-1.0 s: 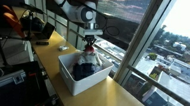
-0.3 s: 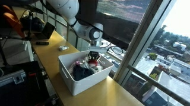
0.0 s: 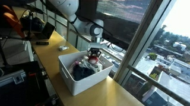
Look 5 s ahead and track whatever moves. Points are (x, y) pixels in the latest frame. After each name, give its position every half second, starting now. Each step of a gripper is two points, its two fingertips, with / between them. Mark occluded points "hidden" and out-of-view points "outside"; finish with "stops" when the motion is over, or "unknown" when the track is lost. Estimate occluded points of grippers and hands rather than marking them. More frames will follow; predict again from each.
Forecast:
small white crumpled item: (64, 48) (64, 48) (64, 48) (64, 48) (64, 48) (64, 48) (64, 48) (64, 48) (68, 50) (73, 50) (81, 47)
gripper: (96, 61)/(91, 61) (95, 48)/(86, 48) (81, 42)/(72, 43) (73, 38)/(65, 38) (64, 38)/(57, 39) (61, 41)/(54, 43) (66, 45)/(60, 46) (67, 49)/(60, 49) (67, 50)/(63, 51) (74, 52)/(73, 52) (82, 50)/(82, 50)

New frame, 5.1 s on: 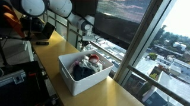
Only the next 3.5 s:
red plush strawberry: (94, 59) (94, 59) (95, 62) (95, 62) (95, 63) (95, 62) stops
small white crumpled item: (82, 47) (91, 49) (91, 61) (86, 65) (82, 68) (83, 65) (85, 60) (85, 60)
gripper: (83, 49)/(82, 49) (92, 51)/(91, 51) (91, 63)/(90, 63) (83, 70)/(82, 70) (83, 70)/(78, 69) (90, 65)/(78, 63) (100, 51)/(87, 49) (101, 46)/(88, 45)

